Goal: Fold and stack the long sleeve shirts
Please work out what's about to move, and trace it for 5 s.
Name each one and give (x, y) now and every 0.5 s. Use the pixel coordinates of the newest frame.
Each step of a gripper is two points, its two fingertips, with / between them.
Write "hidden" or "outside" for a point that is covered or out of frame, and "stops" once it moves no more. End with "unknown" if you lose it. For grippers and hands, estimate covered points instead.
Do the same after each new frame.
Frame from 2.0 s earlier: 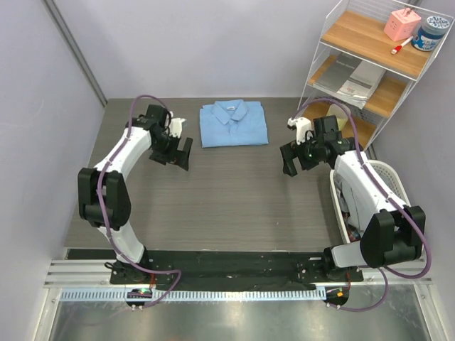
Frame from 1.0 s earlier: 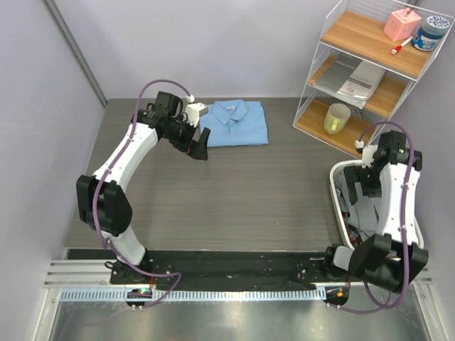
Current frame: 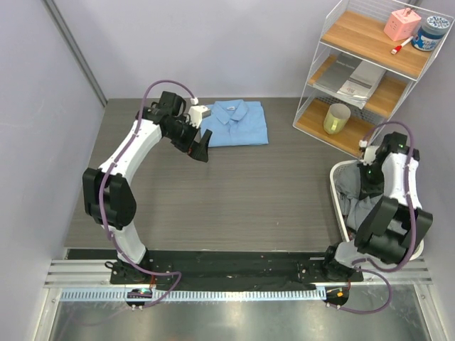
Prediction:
grey long sleeve shirt: (367, 202) (372, 145) (280, 143) (217, 180) (219, 189) (219, 189) (219, 189) (220, 180) (229, 175) (216, 178) (220, 172)
robot's left gripper: (192, 149)/(208, 159) (192, 145)/(208, 154) (160, 134)/(176, 132) (142, 145)/(160, 147) (142, 177)/(157, 172) (131, 183)/(145, 175) (130, 188)/(146, 182) (140, 188)/(154, 187) (183, 193)/(195, 207) (152, 194)/(152, 194) (126, 163)/(126, 163)
robot's right gripper: (363, 198)/(364, 198) (378, 136)/(380, 136) (261, 131)/(262, 130) (283, 154)/(299, 154) (215, 195)/(218, 185) (198, 211)/(200, 200) (197, 207)/(197, 206) (207, 127)/(207, 127) (259, 120)/(259, 120) (254, 132)/(254, 131) (279, 141)/(279, 141)

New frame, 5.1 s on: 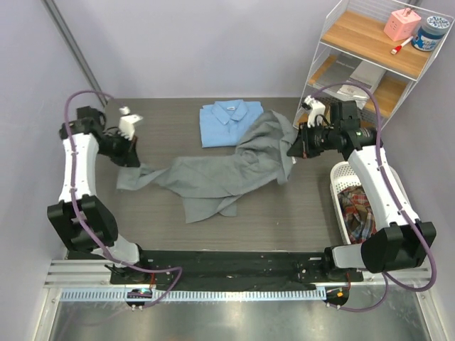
grey long sleeve shirt: (223, 170) (248, 186) (246, 194) (238, 195) (226, 194) (225, 194) (225, 194) (225, 194) (226, 194) (227, 195) (231, 204)
robot's left gripper: (141, 164)/(141, 164) (212, 197)/(211, 210) (185, 177)/(193, 187) (159, 164)/(159, 164) (164, 168)/(172, 179) (231, 195)/(230, 212) (242, 198)/(238, 209) (257, 243)/(254, 247) (248, 195)/(237, 216) (240, 217)/(240, 217) (262, 231)/(254, 244)
robot's right gripper: (288, 153)/(288, 153) (298, 166)/(298, 166) (303, 183)/(303, 183) (304, 183)/(304, 183) (295, 187)/(295, 187) (294, 182)/(294, 182) stops

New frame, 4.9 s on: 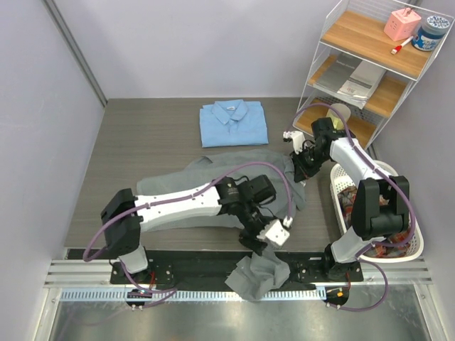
grey long sleeve shirt: (231, 202) (233, 210) (234, 212) (234, 212) (232, 209) (223, 194) (216, 187) (217, 190) (218, 191) (219, 195) (228, 202)
robot's left gripper: (271, 242)/(262, 254) (176, 186)/(178, 194) (160, 199)/(161, 209) (197, 148)/(201, 155) (209, 160)/(212, 166) (200, 149)/(200, 149) (201, 121)/(201, 122) (190, 107)/(191, 108) (146, 150)/(151, 153) (146, 208)/(147, 209) (145, 185)/(151, 192)
robot's right gripper: (296, 180)/(296, 180) (297, 199)/(297, 199) (302, 190)/(308, 175) (271, 160)/(278, 155) (263, 170)/(267, 167) (272, 194)/(273, 192) (278, 200)/(279, 198) (263, 192)/(265, 188) (270, 204)/(272, 200) (282, 213)/(283, 209) (282, 200)/(284, 195)

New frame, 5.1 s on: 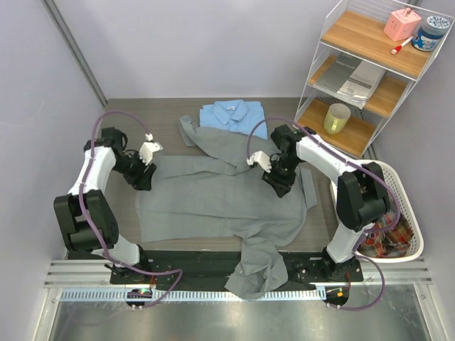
grey long sleeve shirt: (229, 203) (229, 203) (227, 203) (224, 203) (223, 204) (223, 205) (222, 209) stops
robot's left gripper: (146, 181)/(152, 189) (164, 168)/(170, 177) (165, 170)/(168, 176) (164, 142)/(164, 142) (159, 144)/(165, 150) (157, 191)/(161, 195) (143, 218)/(145, 222) (144, 183)/(149, 191) (148, 155)/(157, 160) (148, 155)/(157, 160) (149, 159)/(157, 164)
robot's right gripper: (279, 197)/(280, 192) (250, 211)/(251, 206) (244, 223)/(244, 217) (252, 231)/(251, 226) (251, 219)/(251, 211) (275, 210)/(277, 205) (270, 229)/(273, 224) (264, 184)/(268, 178) (248, 152)/(255, 146) (241, 151)/(247, 144) (242, 149)/(243, 148)

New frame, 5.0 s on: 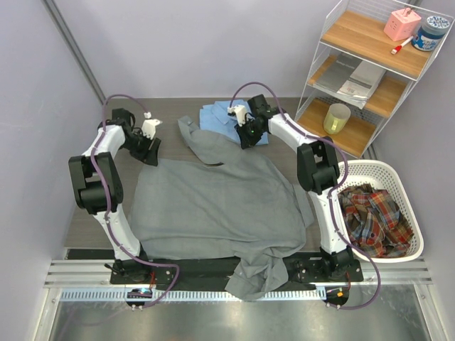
robot's left gripper: (149, 159)/(157, 164) (148, 154)/(157, 159) (148, 155)/(157, 160) (147, 155)/(157, 160) (149, 156)/(157, 162) (151, 157)/(157, 163) (151, 154)/(155, 160) (152, 154)/(156, 161) (195, 146)/(200, 156) (204, 147)/(204, 148) (211, 135)/(211, 135)
robot's right gripper: (242, 148)/(243, 147) (243, 139)/(244, 139) (237, 148)/(242, 144) (240, 150)/(244, 146) (241, 147)/(241, 147) (250, 129)/(250, 129) (261, 133)/(261, 133) (263, 131)/(263, 131) (260, 136)/(260, 136) (259, 141)/(260, 140) (249, 140)/(258, 127)

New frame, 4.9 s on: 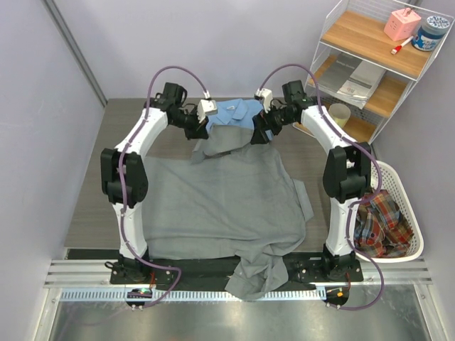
robot's left gripper: (209, 137)/(209, 138) (219, 140)/(219, 141) (217, 134)/(216, 143) (152, 140)/(154, 147) (151, 155)/(153, 161) (149, 159)/(149, 159) (146, 152)/(146, 152) (145, 164)/(145, 164) (145, 155)/(145, 155) (152, 195)/(152, 195) (146, 182)/(146, 182)
robot's right gripper: (251, 143)/(261, 131) (232, 144)/(236, 125) (229, 134)/(229, 134) (241, 98)/(241, 98) (239, 98)/(239, 98) (240, 88)/(240, 88) (245, 82)/(245, 82) (259, 96)/(259, 96) (263, 118)/(263, 118) (266, 169)/(266, 169) (269, 170)/(270, 169)

